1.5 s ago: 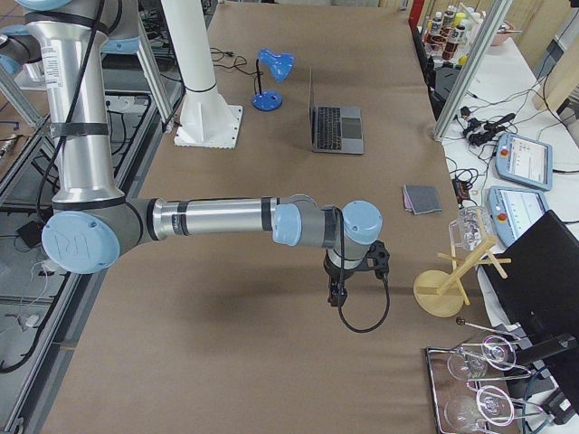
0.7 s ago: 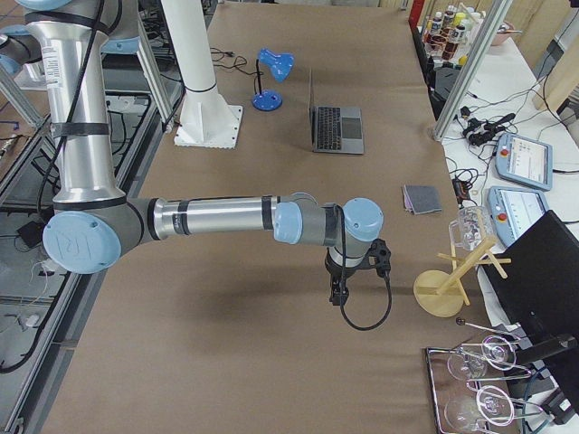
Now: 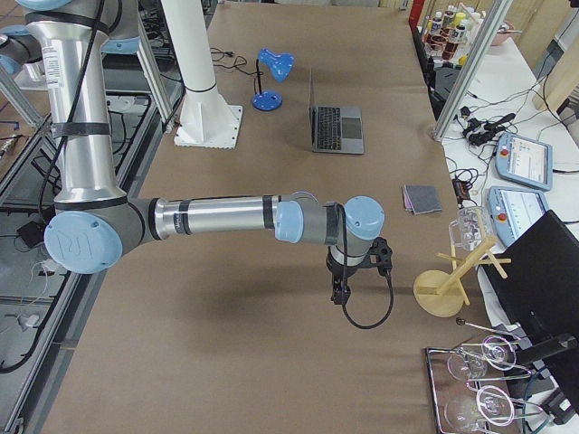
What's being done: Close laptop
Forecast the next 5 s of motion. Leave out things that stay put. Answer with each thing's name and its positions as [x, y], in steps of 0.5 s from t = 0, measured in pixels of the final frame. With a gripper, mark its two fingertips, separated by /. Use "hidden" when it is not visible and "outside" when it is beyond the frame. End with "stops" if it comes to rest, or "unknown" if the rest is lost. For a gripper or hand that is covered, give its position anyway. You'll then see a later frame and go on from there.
robot's left gripper: outside outside outside outside outside outside outside [343, 15]/[348, 20] [329, 36]/[335, 40] [312, 53]/[315, 58] [299, 68]/[301, 71]
robot's right gripper: [331, 267]/[335, 298] [330, 267]/[334, 298] [331, 266]/[335, 298] [332, 266]/[336, 297] [335, 262]/[340, 293] [350, 249]/[357, 279] [359, 219]/[366, 247] [352, 175]/[353, 200] [324, 149]/[322, 172] [300, 132]/[296, 154] [287, 130]/[284, 150]

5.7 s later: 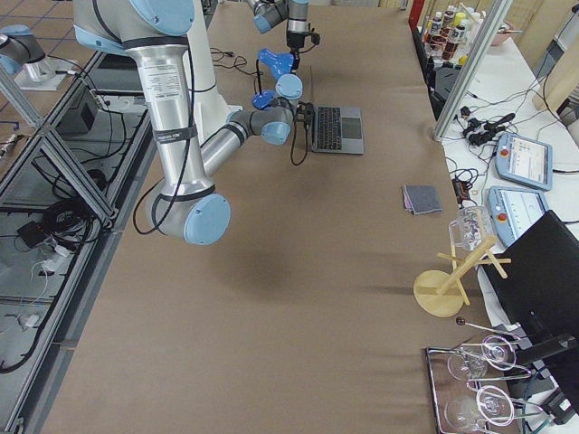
robot's left gripper: [292, 77]/[293, 78] [292, 82]/[292, 82] [294, 85]/[294, 85] [295, 87]/[295, 87] [303, 86]/[303, 86] [321, 88]/[321, 88] [330, 91]/[330, 91] [335, 97]/[335, 97] [342, 104]/[342, 104] [347, 107]/[347, 107] [349, 104]/[349, 104]
robot's right gripper: [279, 127]/[278, 134] [280, 126]/[280, 126] [285, 121]/[285, 121] [296, 115]/[296, 115] [308, 114]/[308, 114] [316, 113]/[316, 113] [330, 113]/[330, 113] [344, 120]/[344, 120] [349, 129]/[349, 129] [350, 132]/[350, 132] [354, 127]/[354, 127]

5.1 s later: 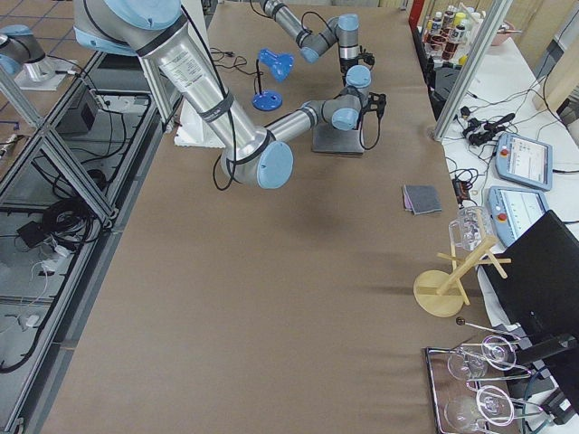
robot's left gripper: [349, 101]/[350, 102] [351, 66]/[357, 72] [353, 21]/[356, 29] outside/[348, 1] outside outside outside stops
robot's right gripper: [356, 125]/[356, 126] [359, 121]/[357, 135] [360, 146]/[360, 165] [363, 188]/[364, 210] [357, 231]/[361, 256] [346, 244]/[349, 272] [342, 250]/[347, 279] [333, 261]/[338, 291] stops

